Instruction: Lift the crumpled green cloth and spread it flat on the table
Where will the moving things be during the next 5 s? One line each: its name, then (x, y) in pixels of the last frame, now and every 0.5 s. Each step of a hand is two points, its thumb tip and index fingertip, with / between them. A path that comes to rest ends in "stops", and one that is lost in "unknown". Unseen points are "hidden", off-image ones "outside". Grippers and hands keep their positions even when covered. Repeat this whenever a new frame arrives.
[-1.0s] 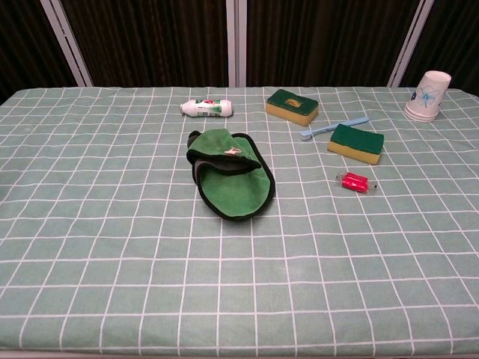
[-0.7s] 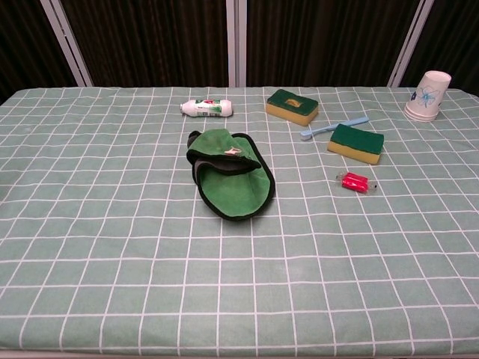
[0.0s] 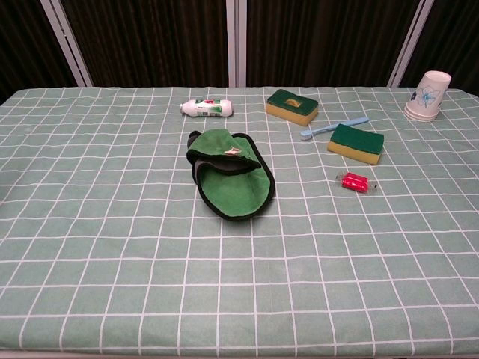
green cloth with black trim: (231, 172) (231, 172) (231, 172) (233, 170) (234, 169) (234, 169) (234, 160) (239, 79) (231, 75) (174, 96) (171, 100)
left robot hand: outside outside outside outside outside outside outside (7, 126)/(0, 101) (68, 111)/(58, 99) (95, 76)/(106, 99) (117, 146)/(121, 108)
right robot hand: outside (331, 171)/(311, 125) (253, 171)/(240, 137) (242, 165)/(235, 141) (246, 156)/(243, 136) (243, 147)/(246, 137) (241, 108)/(244, 95) outside outside (160, 0)/(163, 0) (144, 2)/(150, 0)

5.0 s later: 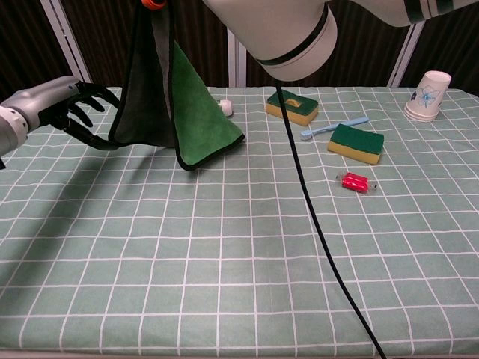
green cloth with black trim: (171, 100) (173, 101) (181, 91) (192, 73) (191, 68) (189, 96) (193, 144) (197, 167) (201, 182) (205, 191) (212, 198)
left robot hand: (117, 146)/(121, 108) (121, 137)/(116, 118) (99, 110)/(97, 98) (78, 61)/(78, 48) (80, 40)/(75, 27) (92, 90)/(84, 80) (102, 157)/(92, 151) (106, 199)/(103, 191) (121, 207)/(127, 187) (120, 179)/(133, 156) (111, 166)/(121, 139)
right robot hand: (144, 2)/(150, 0) (148, 2)/(153, 0) (151, 2)/(156, 0) outside outside (219, 45)/(217, 36) (228, 127)/(225, 113) (247, 182)/(244, 170) (258, 215)/(255, 204) (269, 235)/(261, 214) (316, 237)/(287, 169)

